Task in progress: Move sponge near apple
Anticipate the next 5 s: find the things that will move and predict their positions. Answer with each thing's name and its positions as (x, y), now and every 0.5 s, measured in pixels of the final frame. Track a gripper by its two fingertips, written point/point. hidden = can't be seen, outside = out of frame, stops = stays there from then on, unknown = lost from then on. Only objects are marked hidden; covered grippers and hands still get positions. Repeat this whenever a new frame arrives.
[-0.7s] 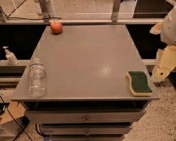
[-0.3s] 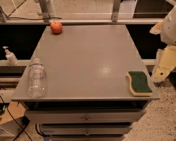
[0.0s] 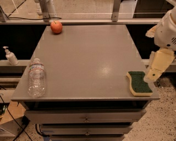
green and yellow sponge: (139, 83) (139, 83) (139, 83) (139, 83) (139, 83) (133, 73) (130, 70) (125, 67) (111, 59) (102, 49) (96, 45)
robot gripper: (146, 80)/(146, 35) (137, 87)/(143, 49) (133, 94)/(140, 61) (133, 98)/(138, 69) (134, 96)/(136, 72) (128, 85)/(130, 62) (126, 82)/(128, 59) (121, 80)/(124, 57) (107, 70)/(111, 49) (97, 59)/(102, 39) (91, 55)/(96, 35)

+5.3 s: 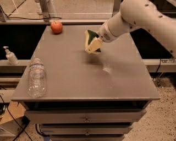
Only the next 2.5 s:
green and yellow sponge: (93, 42) (86, 36) (79, 31) (72, 30) (70, 29) (69, 29)
robot gripper: (87, 51)/(93, 33) (80, 44)/(86, 27) (73, 37)/(79, 21) (67, 36)/(73, 21) (64, 36)/(70, 21) (63, 34)/(70, 20)

